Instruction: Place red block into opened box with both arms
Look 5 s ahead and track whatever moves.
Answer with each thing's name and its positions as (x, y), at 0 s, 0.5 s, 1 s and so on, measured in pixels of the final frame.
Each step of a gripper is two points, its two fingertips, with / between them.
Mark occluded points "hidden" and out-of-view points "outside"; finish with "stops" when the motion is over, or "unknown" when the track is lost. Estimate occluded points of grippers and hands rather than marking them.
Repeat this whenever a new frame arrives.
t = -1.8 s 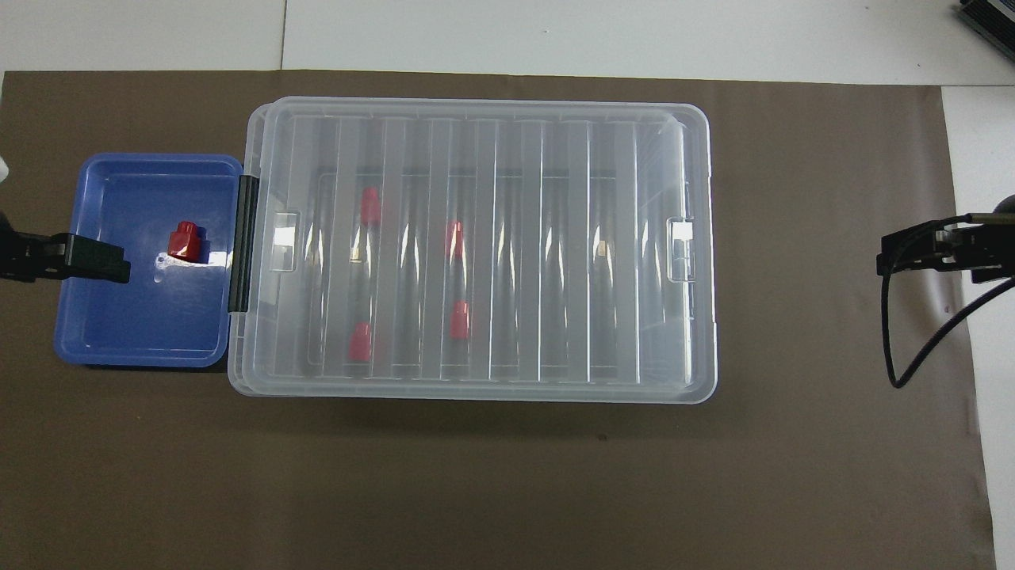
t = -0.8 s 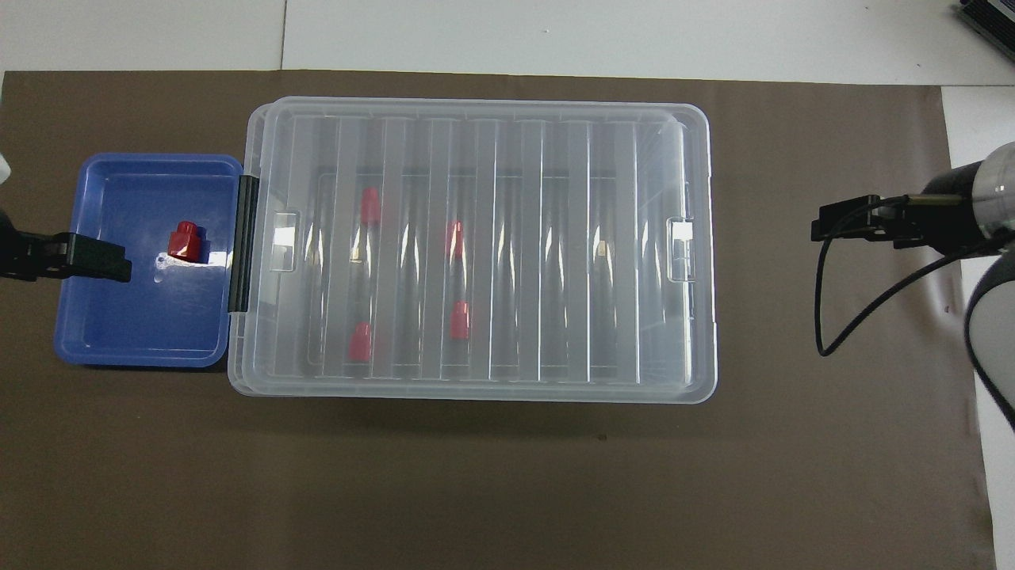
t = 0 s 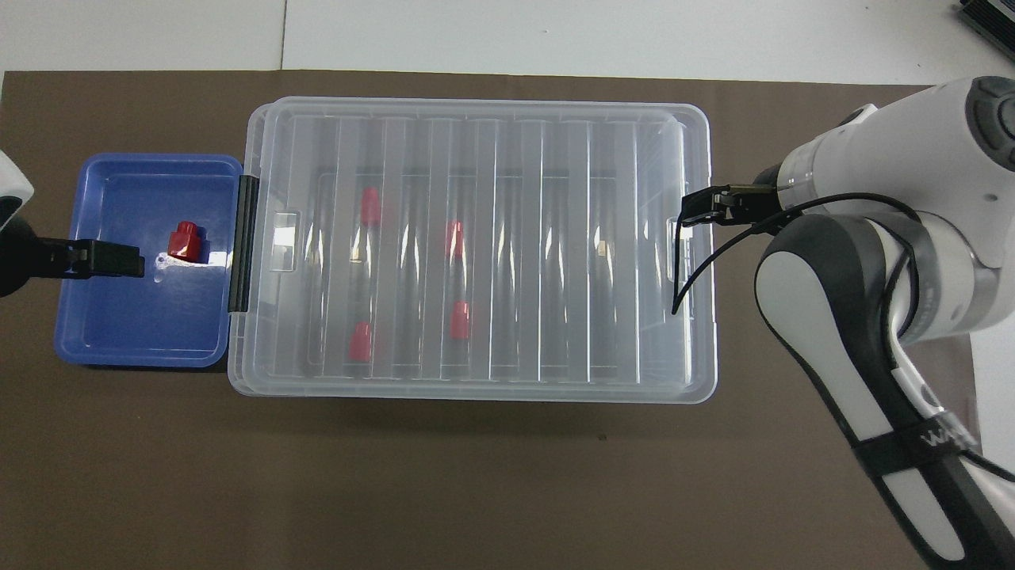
clear ribbed plastic lid: (479, 249) (479, 249) (493, 249) (514, 249) (549, 249) (578, 249) (606, 250) (629, 250) stops
red block: (186, 241) (186, 241) (186, 241) (186, 241) (186, 241) (186, 241) (186, 241) (186, 241) (186, 241) (186, 241) (151, 225)
robot's left gripper: (133, 263)/(49, 265) (138, 272)/(58, 275) (150, 271)/(76, 277) (173, 260)/(105, 265) (186, 246)/(122, 252) (197, 239)/(138, 246) (210, 242)/(153, 244) (204, 245)/(148, 244) (204, 246)/(154, 245) (194, 246)/(174, 245) (167, 232)/(145, 233)
robot's right gripper: (752, 224)/(689, 218) (761, 225)/(696, 226) (770, 222)/(704, 225) (799, 218)/(730, 223) (829, 217)/(760, 220) (859, 220)/(788, 222) (890, 225)/(817, 227) (915, 227)/(839, 228) (920, 228)/(844, 229) (940, 226)/(859, 222) (987, 262)/(900, 251)

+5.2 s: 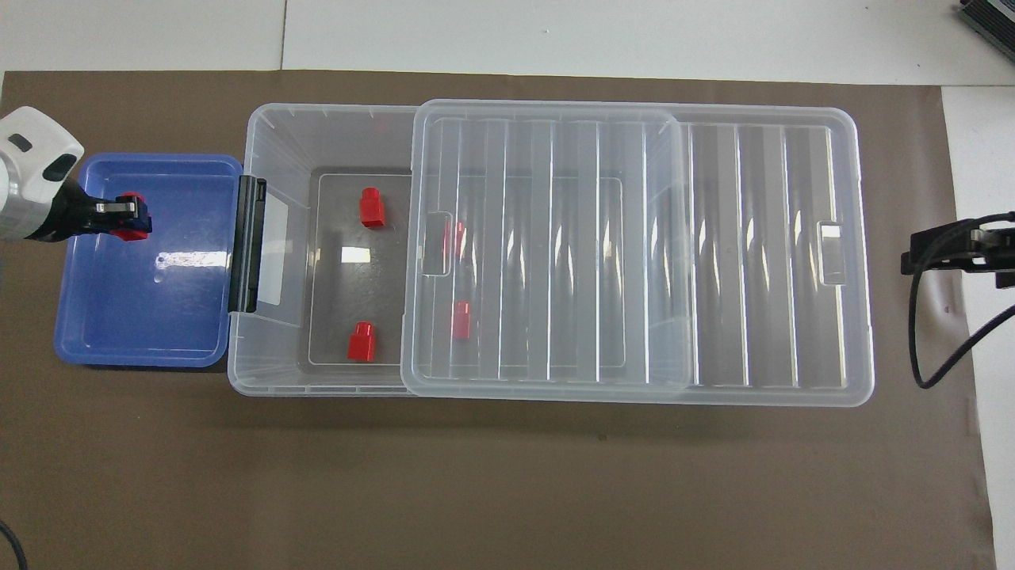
red block: (132, 217) (197, 193) (294, 191) (332, 215) (349, 240) (354, 257) stops
robot's left gripper: (141, 221)/(117, 224) (218, 186)/(193, 198) (310, 184)/(287, 195) (337, 212)/(316, 220) (354, 243)/(334, 249) (359, 257)/(340, 262) (360, 257)/(341, 263) (375, 250)/(327, 265) (374, 241)/(320, 262) (334, 235)/(268, 261) (194, 214)/(110, 240)
robot's right gripper: (997, 277)/(909, 264) (989, 278)/(901, 266) (991, 278)/(903, 266) (992, 278)/(904, 266) (993, 278)/(905, 266) (994, 280)/(907, 268) (987, 281)/(919, 276) (970, 272)/(969, 272) (968, 245)/(967, 245) (911, 227)/(911, 228) (862, 222)/(862, 222)

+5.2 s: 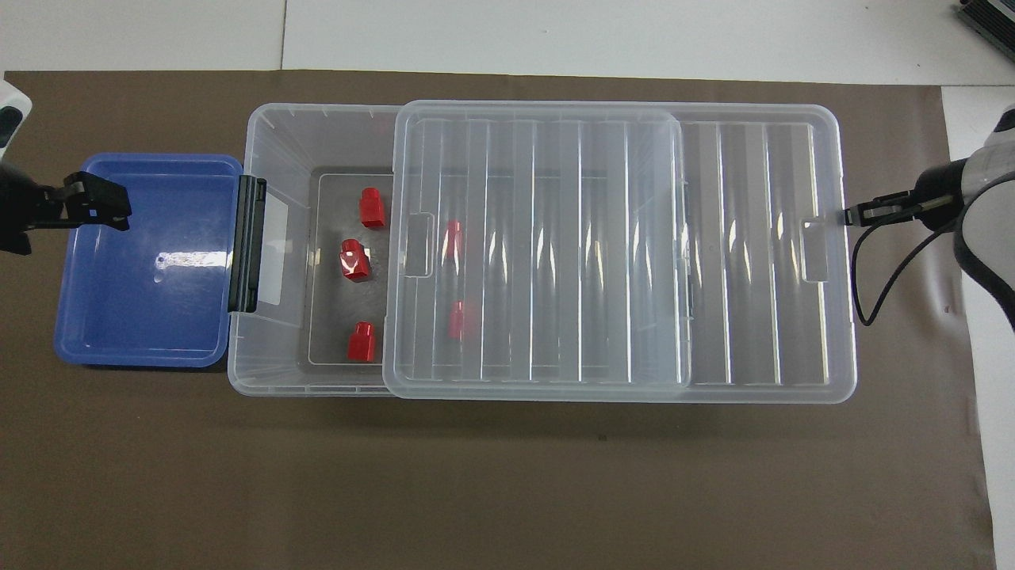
clear ribbed plastic lid: (619, 250) (568, 249) (519, 249) (497, 249) (482, 249) stops
robot's left gripper: (117, 219)/(25, 242) (101, 225)/(7, 245) (146, 229)/(52, 237) (142, 233)/(48, 241) (134, 229)/(38, 238) (123, 228)/(27, 238) stops
robot's right gripper: (841, 217)/(840, 217) (791, 210)/(791, 210) (744, 211)/(744, 211) (726, 214)/(726, 214) (707, 218)/(707, 218) (735, 216)/(734, 216) (838, 216)/(801, 222) (948, 263)/(861, 254) (967, 284)/(877, 277) (969, 285)/(879, 282) (973, 286)/(885, 283)

